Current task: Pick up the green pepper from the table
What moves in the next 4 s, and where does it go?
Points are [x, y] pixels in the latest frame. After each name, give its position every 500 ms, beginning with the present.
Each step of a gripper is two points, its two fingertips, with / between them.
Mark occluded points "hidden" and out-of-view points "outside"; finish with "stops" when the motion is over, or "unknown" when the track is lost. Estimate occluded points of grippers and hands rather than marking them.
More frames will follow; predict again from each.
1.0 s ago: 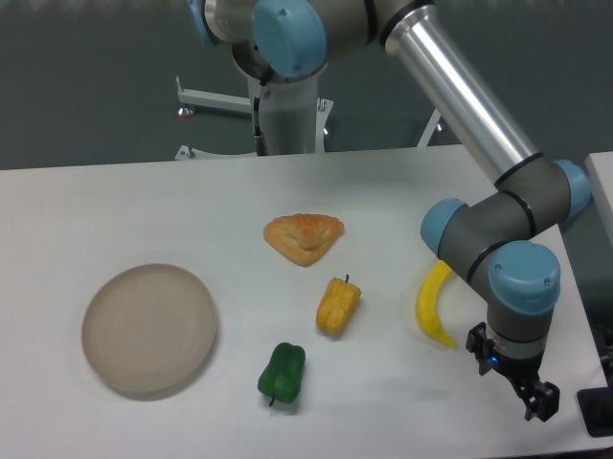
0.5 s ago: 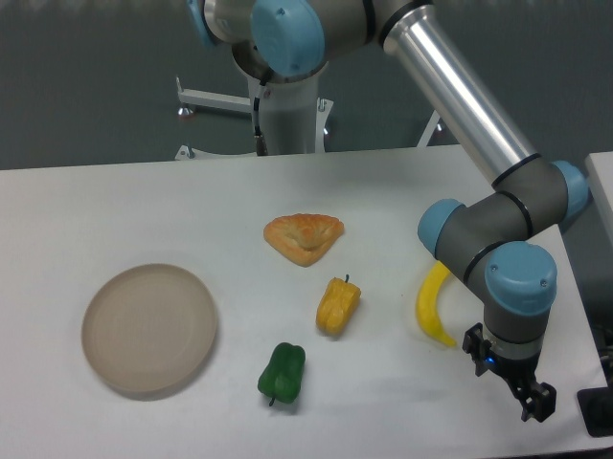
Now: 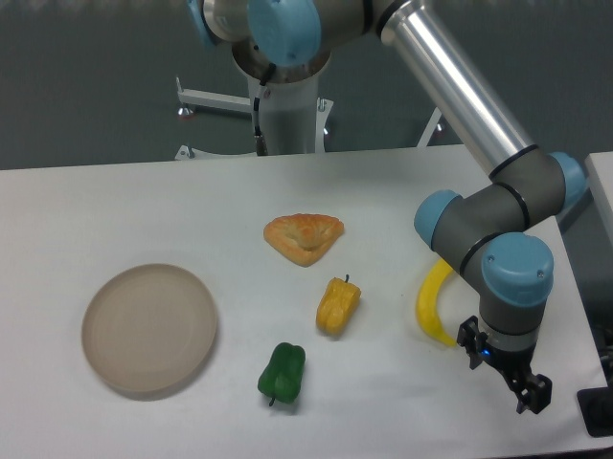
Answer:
green pepper: [282, 373] [282, 373] [282, 373] [282, 373] [282, 373] [282, 373] [298, 372] [332, 369] [351, 367]
gripper: [522, 407]/[479, 366] [493, 385]/[445, 350] [415, 345]/[362, 320] [345, 356]/[291, 342] [315, 366]/[263, 352] [312, 373]/[261, 357] [298, 376]/[276, 369] [313, 378]/[293, 371] [406, 351]/[385, 342]

